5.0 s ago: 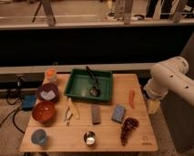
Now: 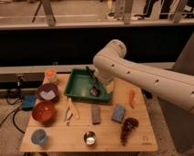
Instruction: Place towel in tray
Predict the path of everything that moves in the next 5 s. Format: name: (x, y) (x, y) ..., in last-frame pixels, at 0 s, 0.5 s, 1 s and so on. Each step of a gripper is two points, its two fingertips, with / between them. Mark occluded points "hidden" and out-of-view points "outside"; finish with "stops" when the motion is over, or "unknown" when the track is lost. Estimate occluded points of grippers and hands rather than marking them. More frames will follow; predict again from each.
robot's right gripper: (107, 92)/(95, 77) (104, 91)/(89, 75) (98, 89)/(81, 74) (96, 88)/(81, 74) (91, 83)/(85, 77) (84, 82)/(77, 77) (88, 78)/(87, 77) (87, 78)/(86, 77) (87, 78)/(86, 77) (86, 78)/(85, 77) (85, 79)/(83, 77)

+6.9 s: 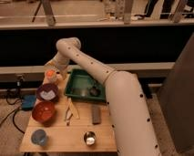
robot's right gripper: (60, 80)/(44, 69) (52, 80)/(47, 77) (48, 82)/(47, 81) (48, 82)/(47, 81) (54, 88)/(45, 85) (57, 90)/(43, 86) (57, 90)/(44, 86) (57, 90)/(43, 86) (57, 90)/(43, 86) (59, 91)/(41, 86) (59, 92)/(41, 87)

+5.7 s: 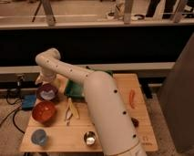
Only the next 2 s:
robot's right gripper: (55, 90)/(35, 86) (51, 90)/(35, 88) (52, 91)/(37, 90) (55, 91)/(40, 90) (56, 92)/(41, 92)

